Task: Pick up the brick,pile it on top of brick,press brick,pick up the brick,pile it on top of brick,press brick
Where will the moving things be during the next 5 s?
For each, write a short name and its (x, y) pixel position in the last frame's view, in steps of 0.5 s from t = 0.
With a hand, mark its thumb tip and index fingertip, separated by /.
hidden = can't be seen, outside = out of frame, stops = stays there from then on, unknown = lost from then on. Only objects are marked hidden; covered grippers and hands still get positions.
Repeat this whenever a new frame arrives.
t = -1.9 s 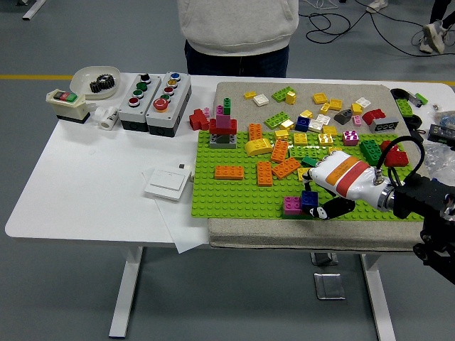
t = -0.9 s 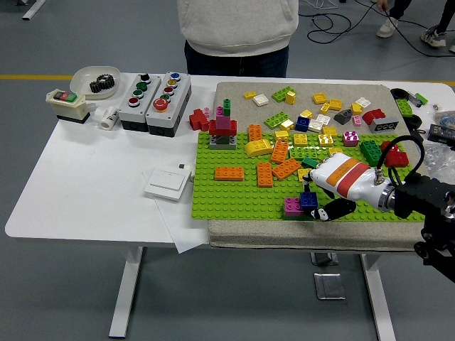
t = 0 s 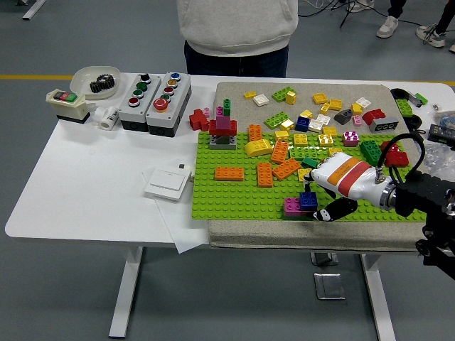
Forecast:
white and black robot hand: (309, 215)/(308, 192) (308, 213)/(303, 176) (308, 198)/(306, 149) (306, 225)/(306, 188) (304, 236)/(305, 202) (304, 239)/(306, 205) (305, 241)/(306, 207) (304, 243)/(305, 208) (304, 240)/(306, 206) stops

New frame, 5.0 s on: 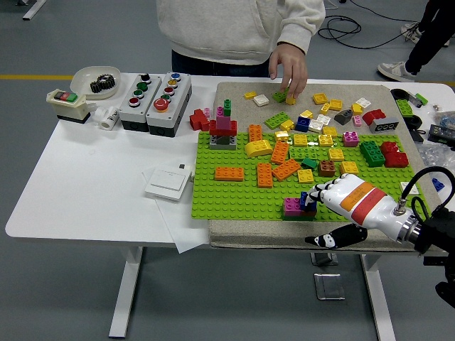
white and black robot hand: (305, 239)/(306, 205) (306, 241)/(306, 207) (306, 241)/(307, 207) (307, 242)/(308, 208) (307, 243)/(307, 209) (305, 238)/(306, 205) (299, 239)/(300, 205) (299, 242)/(299, 208) (297, 244)/(299, 210) (294, 231)/(295, 199) (304, 193)/(309, 166)
person's hand: (272, 78)/(282, 90) (272, 114)/(290, 130) (269, 118)/(288, 131) (266, 120)/(286, 132) (266, 121)/(285, 133) (269, 120)/(286, 132) (271, 122)/(284, 131) (270, 124)/(284, 131) (269, 125)/(284, 131) (267, 93)/(275, 97) (186, 56)/(191, 57)

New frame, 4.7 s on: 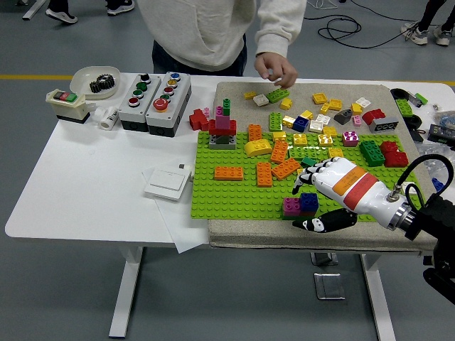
yellow square brick: (349, 168) (349, 168) (349, 168) (349, 168) (349, 168) (349, 168) (350, 167) (350, 168) (349, 167) (344, 165) (339, 161)
white and black robot hand: (292, 224)/(294, 194) (312, 172)/(320, 147) (336, 171)/(343, 145) (341, 181)/(344, 153) (342, 180)/(348, 157) (342, 179)/(353, 161) (343, 174)/(352, 159) (343, 174)/(352, 160) (342, 175)/(351, 159) (337, 172)/(345, 157) (333, 170)/(341, 153)
person's hand: (266, 77)/(271, 80) (133, 41)/(137, 42) outside outside outside outside outside outside outside outside outside

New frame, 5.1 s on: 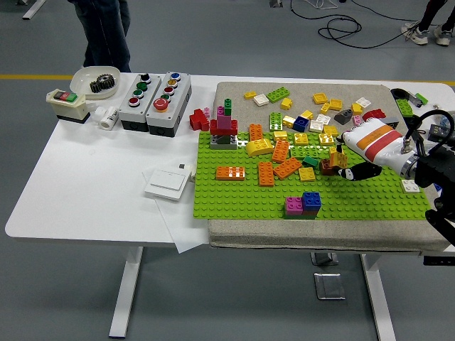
yellow square brick: (338, 161) (316, 168) (289, 177) (283, 186) (286, 194) (289, 200) (288, 188) (284, 180) (277, 178) (288, 185) (284, 192)
white and black robot hand: (333, 169)/(340, 152) (311, 178)/(316, 160) (286, 188)/(285, 168) (281, 198)/(278, 178) (284, 205)/(279, 185) (288, 210)/(284, 191) (286, 200)/(282, 180) (281, 191)/(281, 172) (270, 188)/(274, 168) (282, 195)/(286, 177) (279, 201)/(283, 183)

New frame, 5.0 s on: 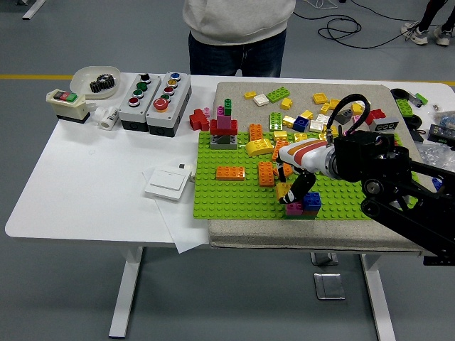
yellow square brick: (284, 192) (289, 195) (289, 198) (290, 199) (290, 199) (289, 199) (290, 198) (291, 198) (292, 198) stops
white and black robot hand: (279, 201)/(283, 183) (284, 204)/(287, 186) (286, 207)/(287, 189) (287, 209)/(289, 190) (289, 210)/(290, 191) (289, 210)/(289, 191) (288, 209)/(289, 189) (289, 208)/(290, 189) (290, 209)/(292, 189) stops

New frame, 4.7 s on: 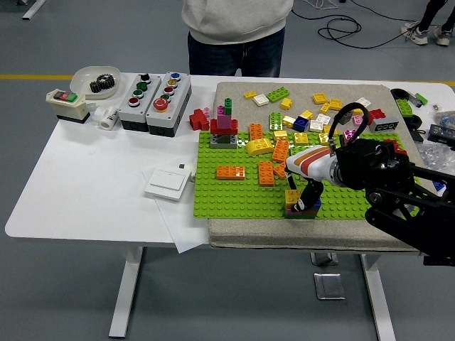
yellow square brick: (294, 199) (294, 199) (295, 200) (295, 200) (295, 200) (295, 200) (295, 200) (292, 200) (279, 208) (262, 224) (262, 224)
white and black robot hand: (291, 209)/(294, 190) (292, 210)/(295, 191) (293, 211)/(296, 191) (296, 212)/(296, 191) (301, 213)/(296, 191) (302, 213)/(297, 191) (303, 212)/(298, 191) (299, 212)/(298, 193) (292, 212)/(297, 195) (292, 211)/(296, 192) (291, 205)/(292, 182)

